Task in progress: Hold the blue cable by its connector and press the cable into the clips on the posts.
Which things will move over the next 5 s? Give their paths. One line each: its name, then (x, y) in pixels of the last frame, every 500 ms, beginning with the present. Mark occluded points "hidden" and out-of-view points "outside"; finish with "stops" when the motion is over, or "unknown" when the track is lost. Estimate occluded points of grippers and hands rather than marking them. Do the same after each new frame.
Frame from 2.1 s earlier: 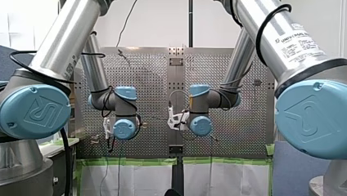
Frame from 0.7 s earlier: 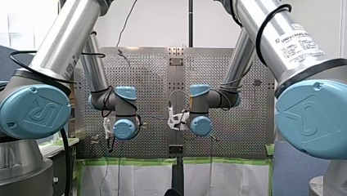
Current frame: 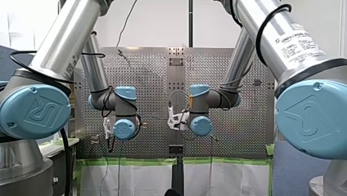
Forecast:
blue cable: (121, 134) (121, 134) (121, 135) (121, 138) (121, 141) (121, 141) (121, 139) (120, 134) (119, 126) (114, 118) (113, 112)
robot's left gripper: (136, 119) (136, 119) (136, 119) (137, 127) (136, 129) (136, 129) (135, 129) (137, 116) (132, 107) (126, 96) (124, 78)
robot's right gripper: (185, 116) (185, 116) (185, 116) (185, 117) (184, 134) (184, 137) (183, 139) (178, 124) (175, 103) (170, 81) (167, 70)

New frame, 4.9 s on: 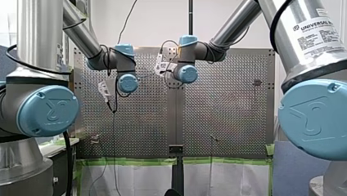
blue cable: (113, 113) (111, 110) (106, 109) (102, 107) (101, 107) (101, 107) (101, 106) (101, 105) (101, 104) stops
robot's left gripper: (124, 81) (118, 65) (111, 54) (107, 49) (108, 49) (108, 51) (106, 52) (105, 56) (105, 54) (105, 49) (105, 51)
robot's right gripper: (167, 71) (167, 67) (163, 60) (162, 55) (164, 60) (165, 60) (165, 59) (168, 60) (170, 58) (170, 52) (170, 55)

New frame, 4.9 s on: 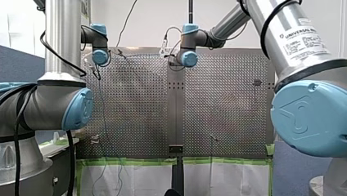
robot's left gripper: (105, 51) (104, 51) (106, 55) (107, 56) (105, 57) (106, 58) (107, 60) (111, 55) (113, 54) (112, 52) (113, 51)

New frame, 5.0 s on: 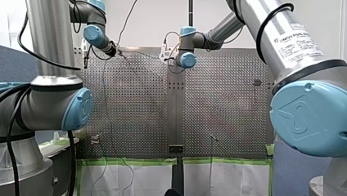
blue cable: (106, 101) (106, 102) (110, 104) (114, 107) (125, 110) (140, 118) (143, 120) (147, 123) stops
robot's left gripper: (113, 51) (113, 51) (115, 52) (120, 56) (130, 60) (146, 56) (151, 59) (144, 64) (137, 64) (135, 62) (142, 64)

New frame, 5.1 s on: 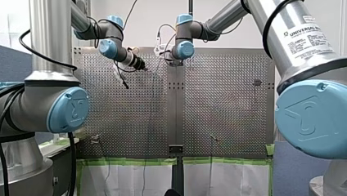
robot's left gripper: (143, 66) (149, 68) (152, 67) (153, 70) stops

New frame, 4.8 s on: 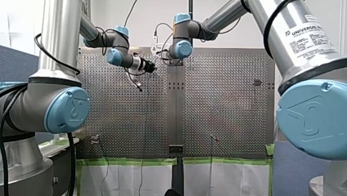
blue cable: (145, 122) (142, 120) (133, 114) (128, 113) (121, 110) (116, 108) (111, 107) (106, 106) stops
robot's left gripper: (156, 68) (151, 70) (146, 60) (137, 60) (129, 57) (122, 56) (116, 55) (111, 52) stops
robot's right gripper: (162, 55) (162, 55) (161, 55) (160, 55) (159, 55) (156, 55) (154, 55) stops

